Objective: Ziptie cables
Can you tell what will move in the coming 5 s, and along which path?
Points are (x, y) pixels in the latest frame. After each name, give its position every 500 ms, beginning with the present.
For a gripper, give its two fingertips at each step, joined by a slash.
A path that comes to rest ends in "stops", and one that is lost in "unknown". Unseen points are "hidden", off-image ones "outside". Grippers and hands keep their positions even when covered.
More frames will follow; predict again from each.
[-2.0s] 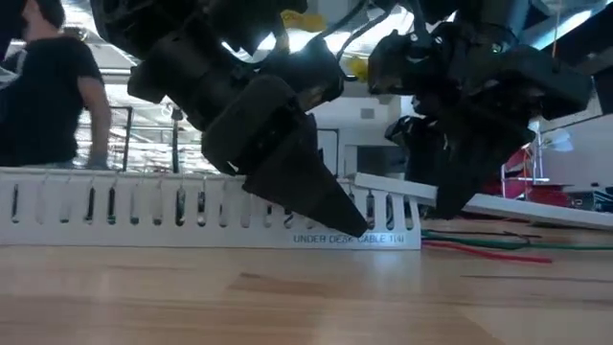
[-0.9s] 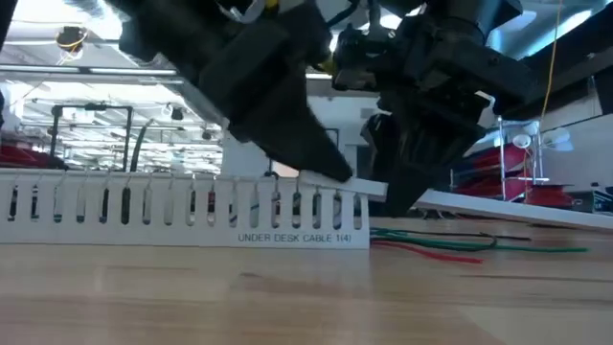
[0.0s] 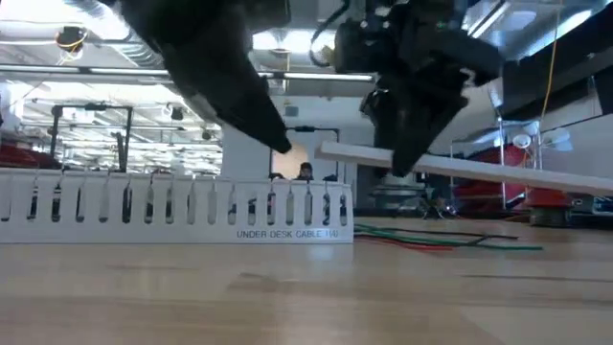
white slotted cable duct: (158, 207) (158, 207) (177, 207) (182, 208) (200, 208) (194, 208) (187, 208) (189, 207) (194, 207) (177, 207) (176, 207)
long white duct cover: (478, 171) (474, 200) (474, 199) (471, 199) (468, 194) (467, 201) (462, 205) stops
bundle of red, green and black wires: (408, 239) (408, 239) (425, 241) (425, 241) (431, 242) (420, 241) (410, 240) (403, 240) (404, 240) (407, 240) (423, 240)
left gripper: (284, 152)/(289, 149) (242, 205)/(255, 190) (304, 210)/(293, 201) (317, 212)/(304, 203) (321, 217)/(306, 206) (317, 218)/(302, 207) (299, 194)/(290, 185) (267, 173)/(274, 167) (260, 209)/(273, 194) (272, 233)/(272, 210) (282, 238)/(277, 214)
right gripper: (399, 176)/(380, 177) (395, 204)/(373, 200) (397, 206)/(377, 201) (393, 214)/(382, 204) (397, 199)/(389, 211) (382, 208)/(380, 208) (369, 214)/(371, 207) stops

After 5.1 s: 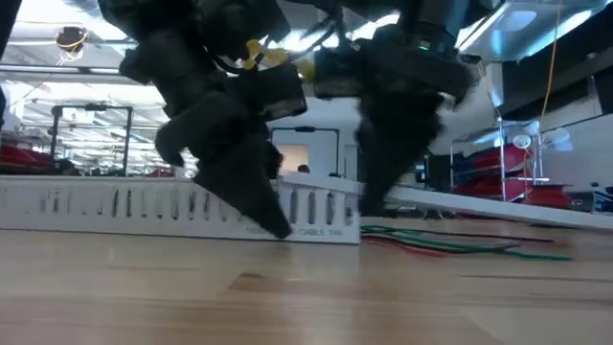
white slotted cable duct: (177, 207) (180, 208) (177, 208) (170, 208) (164, 208) (158, 208) (158, 208) (158, 207) (170, 207) (172, 207) (177, 208)
long white duct cover: (458, 203) (448, 199) (447, 199) (437, 195) (427, 191) (419, 188) (419, 188) (415, 186) (408, 184) stops
bundle of red, green and black wires: (426, 241) (439, 242) (442, 242) (429, 242) (417, 242) (407, 242) (407, 242) (410, 243) (438, 246) (441, 245) (446, 245)
left gripper: (284, 238)/(279, 214) (292, 240)/(284, 215) (275, 208)/(277, 191) (259, 199)/(265, 186) (243, 189)/(254, 181) (216, 177)/(235, 175) (166, 172)/(198, 175) (189, 226)/(206, 210) (203, 225)/(214, 210) (170, 224)/(191, 209) (141, 223)/(170, 208)
right gripper: (368, 215)/(369, 205) (348, 207)/(354, 198) (349, 207)/(355, 198) (330, 206)/(338, 198) (312, 206)/(321, 197) (297, 205)/(308, 196) (297, 205)/(308, 196) (290, 204)/(302, 195) (276, 201)/(291, 193) stops

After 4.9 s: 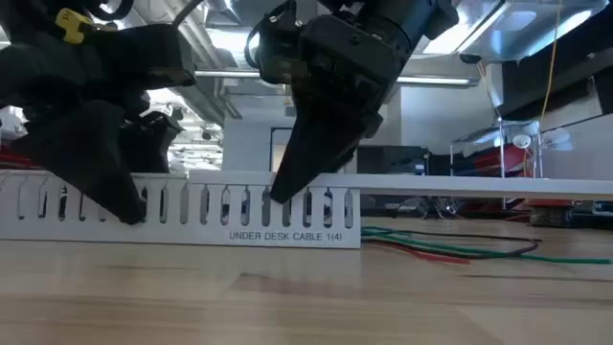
white slotted cable duct: (172, 208) (193, 207) (190, 204) (200, 205) (211, 206) (216, 208) (213, 210) (216, 209) (219, 209) (239, 209) (241, 209)
long white duct cover: (407, 184) (393, 180) (391, 183) (387, 181) (383, 179) (380, 179) (381, 179) (382, 180) (382, 180) (384, 175) (387, 175)
bundle of red, green and black wires: (439, 244) (477, 249) (462, 246) (482, 249) (503, 251) (512, 251) (506, 250) (510, 250) (515, 251) (544, 251) (546, 250)
left gripper: (135, 223)/(167, 209) (163, 220)/(182, 206) (145, 195)/(179, 188) (145, 206)/(174, 197) (145, 218)/(168, 206) (120, 208)/(151, 199) (68, 170)/(120, 173) (52, 165)/(111, 176) (59, 217)/(109, 207) (77, 228)/(112, 213) (108, 230)/(132, 213)
right gripper: (277, 202)/(291, 194) (249, 197)/(269, 190) (248, 195)/(268, 189) (239, 195)/(260, 189) (229, 195)/(252, 189) (223, 196)/(247, 189) (225, 199)/(249, 191) (229, 199)/(252, 192) (231, 199)/(253, 191) (240, 196)/(262, 188) (245, 197)/(266, 189)

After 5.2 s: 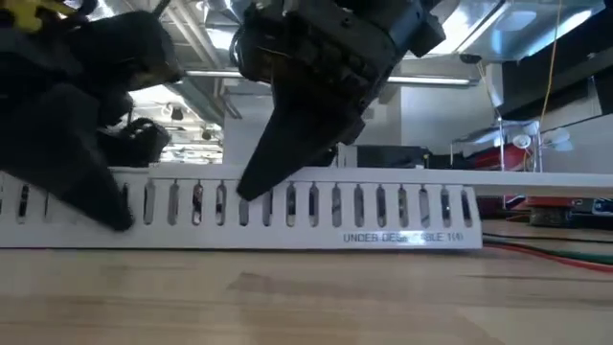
left gripper: (125, 230)/(143, 214) (131, 222)/(147, 208) (124, 200)/(154, 193) (119, 167)/(160, 169) (116, 178)/(155, 174) (85, 182)/(133, 179) (54, 186)/(112, 184) (43, 178)/(101, 176) (56, 149)/(103, 150) (73, 148)/(121, 154) (66, 158)/(115, 160)
right gripper: (244, 199)/(265, 191) (231, 197)/(254, 189) (222, 200)/(247, 191) stops

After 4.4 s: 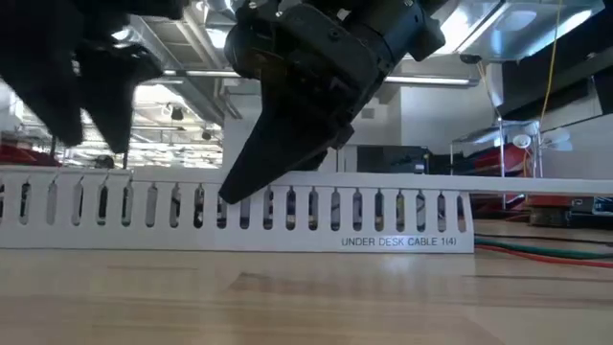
white slotted cable duct: (231, 211) (228, 210) (226, 210) (227, 210) (233, 210) (237, 210) (239, 210) (240, 210) (243, 210) (236, 210) (238, 209)
long white duct cover: (379, 181) (380, 181) (380, 182) (379, 181) (376, 179) (372, 178) (367, 178) (362, 178) (350, 175) (356, 179) (350, 178)
bundle of red, green and black wires: (534, 250) (530, 249) (526, 248) (526, 248) (535, 249) (541, 250) (543, 250) (545, 250) (550, 251) (540, 249) (543, 250)
left gripper: (75, 146)/(123, 153) (67, 156)/(116, 158) (60, 166)/(109, 164) (52, 182)/(99, 175) (42, 207)/(83, 195) (48, 220)/(81, 206) (76, 216)/(103, 205) (103, 212)/(125, 203) (77, 214)/(112, 202) (10, 155)/(76, 180) (14, 177)/(70, 188)
right gripper: (225, 203)/(249, 194) (225, 204)/(249, 194) (225, 204)/(249, 194) (224, 203)/(248, 194) (222, 200)/(247, 191) (217, 198)/(243, 190) (206, 198)/(234, 190) (195, 198)/(225, 190) (177, 194)/(210, 186) (183, 197)/(215, 190) (172, 195)/(205, 188)

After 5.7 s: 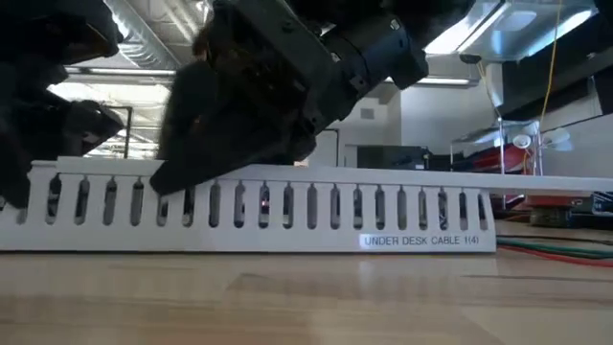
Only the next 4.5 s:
long white duct cover: (340, 175) (348, 177) stops
left gripper: (21, 208)/(63, 199) (29, 189)/(72, 187) (17, 146)/(71, 157) (9, 167)/(59, 174) (2, 187)/(47, 191) (0, 204)/(46, 202) (2, 215)/(50, 206) (5, 216)/(53, 205) (13, 226)/(62, 213) (43, 228)/(79, 213)
right gripper: (156, 192)/(193, 185) (170, 195)/(203, 187) (176, 199)/(209, 191) (176, 200)/(209, 191) (176, 200)/(209, 192) (175, 200)/(208, 192) (171, 200)/(205, 191) (174, 198)/(207, 190) (180, 198)/(212, 191) (174, 198)/(207, 190)

